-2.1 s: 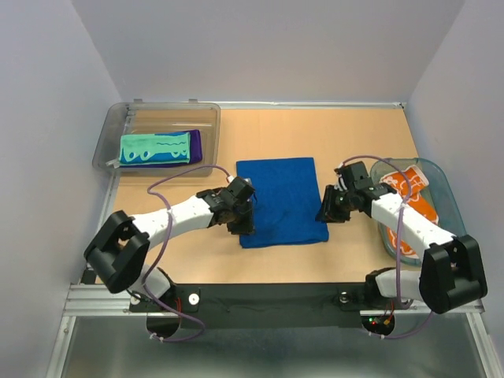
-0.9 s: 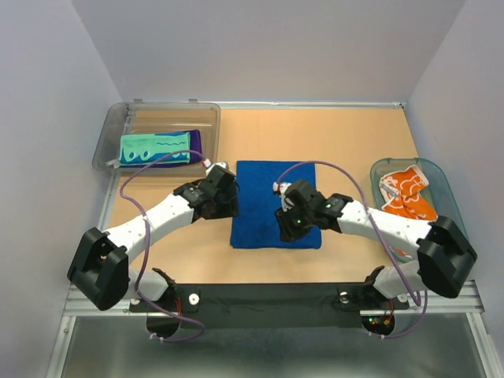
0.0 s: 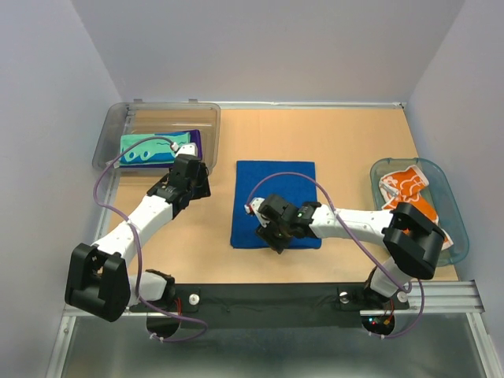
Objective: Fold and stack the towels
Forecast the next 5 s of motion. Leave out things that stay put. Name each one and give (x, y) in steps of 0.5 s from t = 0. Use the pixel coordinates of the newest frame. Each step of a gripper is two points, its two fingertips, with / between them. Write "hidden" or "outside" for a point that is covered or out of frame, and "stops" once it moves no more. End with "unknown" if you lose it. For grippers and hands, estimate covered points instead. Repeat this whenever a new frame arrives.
robot's left gripper: (190, 190)/(206, 188) (190, 189)/(205, 188) (190, 190)/(205, 188) (226, 212)/(240, 212) (237, 243)/(244, 243) (231, 244)/(234, 244) (231, 242)/(240, 242) (251, 239)/(257, 239) (251, 240)/(256, 240) (261, 239)/(271, 241) (285, 252)/(291, 257)
robot's right gripper: (272, 247)/(279, 237) (275, 241)/(282, 231) (276, 226)/(285, 217) (287, 222)/(296, 216) (284, 228)/(294, 224) (301, 236)/(311, 235) (297, 231)/(307, 229) (302, 243)/(309, 243) (314, 250)/(324, 251) (317, 237)/(324, 237) (322, 246)/(329, 247)

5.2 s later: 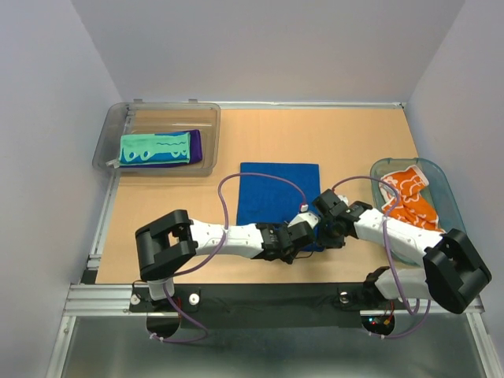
robot's left gripper: (285, 248)/(291, 253) (285, 246)/(291, 251) (282, 246)/(289, 251) (286, 244)/(292, 249) (289, 249)/(295, 254) (284, 249)/(295, 258) (242, 184)/(263, 189) (231, 160)/(249, 170) (237, 153)/(251, 166) (244, 158)/(254, 168) (244, 163)/(251, 170)
robot's right gripper: (319, 245)/(325, 246) (321, 245)/(321, 245) (324, 247)/(324, 247) (326, 248)/(326, 248) (326, 247)/(327, 247) (323, 238)/(334, 239) (326, 184)/(337, 186) (315, 172)/(324, 170) (313, 174)/(321, 170) stops

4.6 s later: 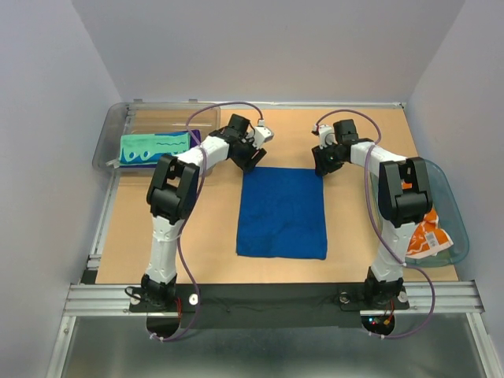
blue towel: (283, 213) (283, 213) (283, 211) (282, 202) (280, 187) (285, 172) (280, 184) (277, 193) (280, 182) (279, 186) (278, 193)
robot's left gripper: (243, 159)/(253, 170) (245, 163)/(251, 170) (246, 166)/(249, 170) (248, 169)/(248, 169) (242, 152)/(242, 152) (247, 135)/(247, 135) (237, 147)/(237, 147) (248, 147)/(248, 147) (249, 130)/(249, 130) (246, 148)/(246, 148) (240, 160)/(240, 160)
robot's right gripper: (314, 174)/(320, 171) (316, 173)/(320, 171) (316, 173)/(319, 172) (316, 169)/(316, 169) (320, 157)/(320, 157) (330, 139)/(330, 139) (348, 157)/(348, 157) (336, 159)/(336, 159) (323, 152)/(323, 152) (319, 158)/(319, 158) (315, 177)/(315, 177)

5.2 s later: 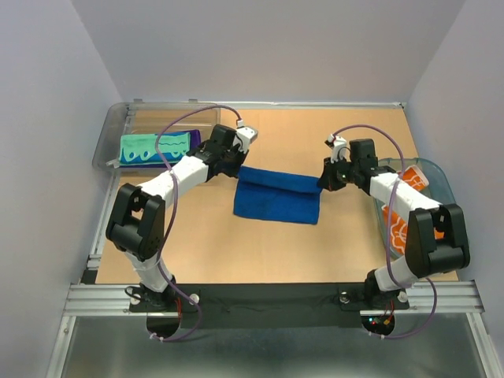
blue towel: (278, 195) (278, 198) (278, 198) (279, 199) (279, 200) (279, 201) (280, 202) (280, 203) (280, 203) (283, 202) (289, 201)
robot's left gripper: (240, 170)/(240, 170) (239, 186)/(239, 186) (237, 188)/(237, 188) (239, 194)/(239, 194) (240, 194)/(240, 194) (240, 201)/(240, 201) (240, 198)/(240, 198) (236, 204)/(243, 207) (240, 186)/(254, 191) (246, 219)/(252, 221) (258, 225)/(266, 225)
robot's right gripper: (316, 184)/(316, 184) (318, 187)/(318, 187) (317, 196)/(317, 196) (318, 196)/(318, 196) (319, 198)/(319, 198) (318, 205)/(318, 205) (319, 203)/(319, 203) (319, 206)/(319, 206) (311, 194)/(319, 193) (302, 226)/(309, 226) (321, 209)/(329, 211)

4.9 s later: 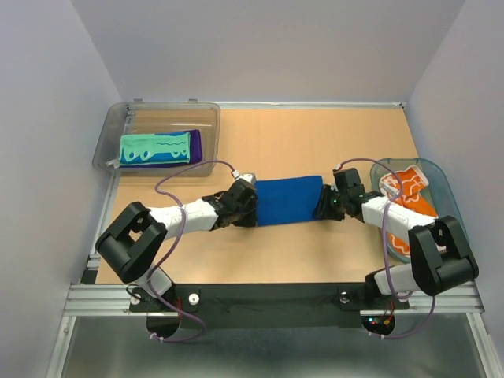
blue towel: (288, 201) (295, 202) (296, 202) (295, 202) (295, 202) (290, 202) (287, 203) (285, 204) (279, 205) (251, 176) (218, 151)
robot's left gripper: (251, 221)/(258, 221) (234, 197)/(254, 192) (194, 198)/(217, 192) (194, 200)/(217, 194) (209, 208)/(229, 200) (239, 216)/(256, 205) (250, 210)/(262, 197) (251, 210)/(258, 203) (250, 209)/(250, 209) (234, 161)/(234, 161) (190, 129)/(190, 129)
robot's right gripper: (315, 214)/(322, 215) (292, 200)/(310, 196) (259, 226)/(272, 218) (257, 223)/(263, 220) (261, 220)/(261, 220) (257, 216)/(257, 216) (257, 214)/(257, 214) (254, 217)/(254, 217) (252, 218)/(253, 217) (253, 213)/(275, 204) (271, 223)/(293, 211)

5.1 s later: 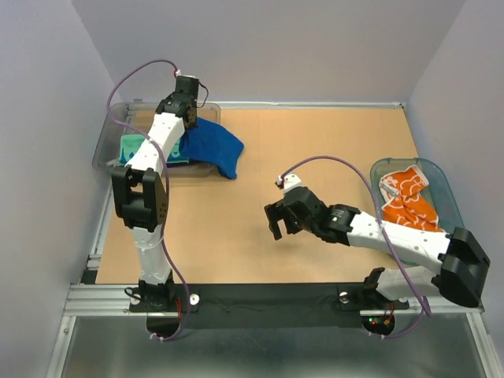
blue towel: (211, 146) (187, 137) (176, 139) (172, 139) (165, 145) stops
orange patterned towel: (413, 213) (413, 213) (413, 213) (413, 213) (413, 213) (413, 213) (413, 213) (412, 212) (411, 211) (383, 185) (339, 146)
robot's left gripper: (182, 126)/(182, 126) (157, 114)/(158, 114) (142, 120)/(143, 120) (137, 121)/(137, 121) (136, 134)/(136, 134) (116, 135)/(135, 137) (132, 124)/(158, 117) (190, 173)/(214, 174) (196, 171)/(219, 173) (200, 171)/(222, 173) (202, 173)/(223, 174)
robot's right gripper: (271, 226)/(293, 214) (266, 227)/(287, 213) (267, 229)/(287, 215) (267, 230)/(288, 215) (267, 234)/(287, 218) (272, 227)/(293, 213) (353, 164)/(380, 172) (401, 189)/(419, 207) (401, 204)/(401, 204) (416, 167)/(416, 167) (322, 141)/(322, 141)

